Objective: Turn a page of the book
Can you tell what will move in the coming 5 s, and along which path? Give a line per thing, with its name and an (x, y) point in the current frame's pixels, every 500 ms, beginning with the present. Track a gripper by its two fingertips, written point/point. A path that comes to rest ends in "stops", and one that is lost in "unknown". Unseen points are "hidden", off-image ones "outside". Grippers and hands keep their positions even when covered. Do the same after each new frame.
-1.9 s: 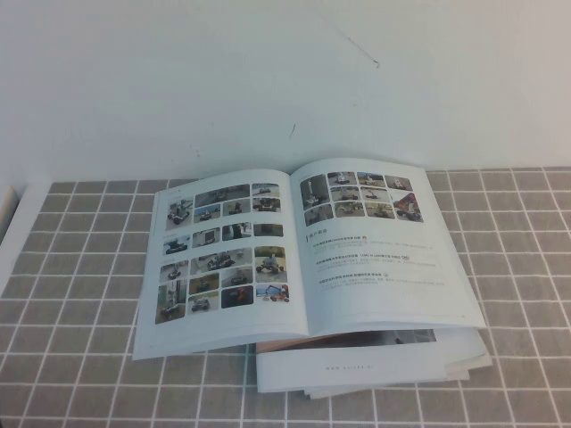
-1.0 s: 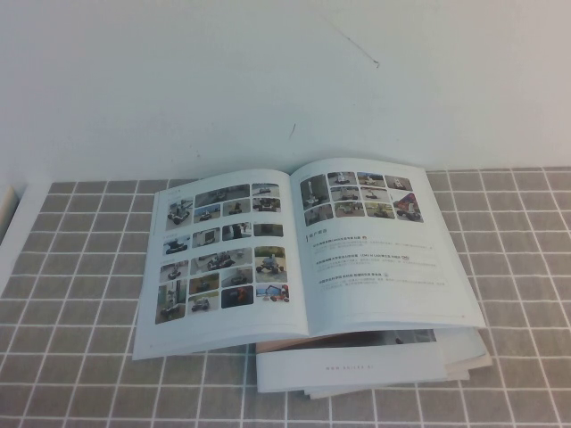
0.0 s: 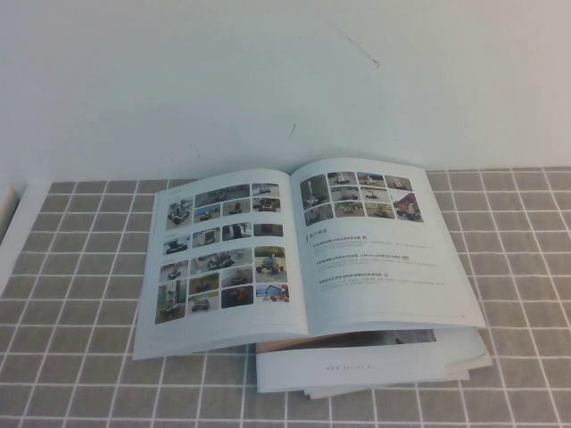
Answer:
book page with one printed side: (380, 243) (380, 243) (380, 243) (380, 242) (380, 241) (379, 240) (371, 234) (370, 209) (356, 199) (337, 193) (329, 192)
robot's left gripper: outside (49, 259)/(49, 259) (217, 214)/(217, 214) (242, 249)/(242, 249) (243, 256)/(243, 256) (243, 256)/(243, 256) (244, 256)/(244, 256) (244, 256)/(244, 256) (246, 254)/(246, 254) (248, 187)/(248, 187) (419, 260)/(419, 260)
robot's right gripper: outside outside (560, 204)/(561, 203) (458, 208)/(483, 200) (436, 244)/(459, 243) (431, 251)/(454, 250) (421, 262)/(441, 264) (407, 206)/(416, 212) (387, 168)/(395, 175) (346, 155)/(354, 157) (337, 166)/(344, 167)

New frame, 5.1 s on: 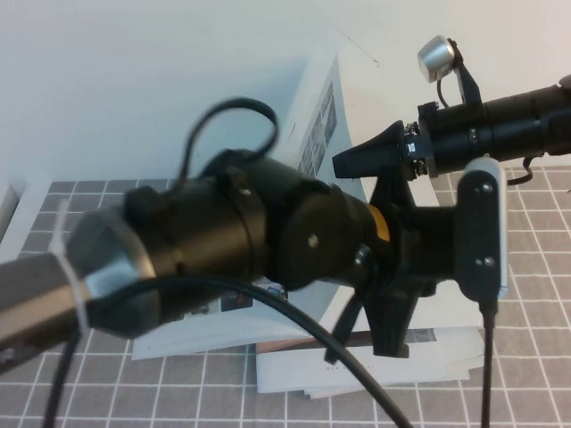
book page with one printed side: (328, 192) (322, 191) (276, 199) (236, 215) (225, 265) (227, 260) stops
robot's left gripper: (436, 264)/(436, 264) (370, 247)/(370, 247) (297, 229)/(297, 229) (233, 282)/(233, 282) (250, 313)/(250, 313) (257, 214)/(257, 214) (209, 77)/(209, 77) (241, 134)/(241, 134) (314, 169)/(314, 169) (133, 162)/(133, 162) (70, 273)/(70, 273)
robot's right gripper: (337, 167)/(344, 167) (336, 168)/(344, 169) (356, 174)/(363, 166) (370, 250)/(370, 250) (380, 282)/(380, 282) (432, 231)/(432, 231) (560, 113)/(560, 113) outside outside outside outside

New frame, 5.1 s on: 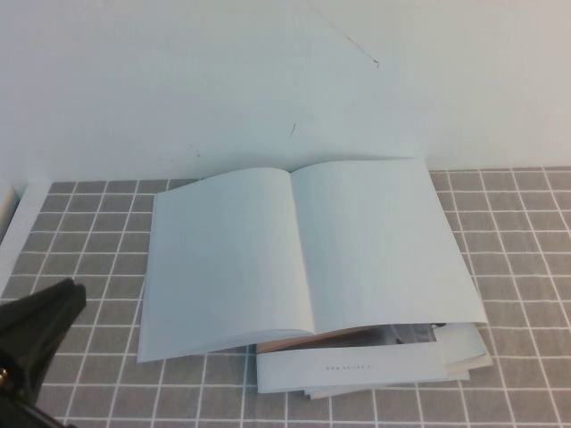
robot's left gripper: (78, 289)/(78, 289) (80, 293)/(80, 293) (54, 316)/(54, 316) outside outside outside outside stops

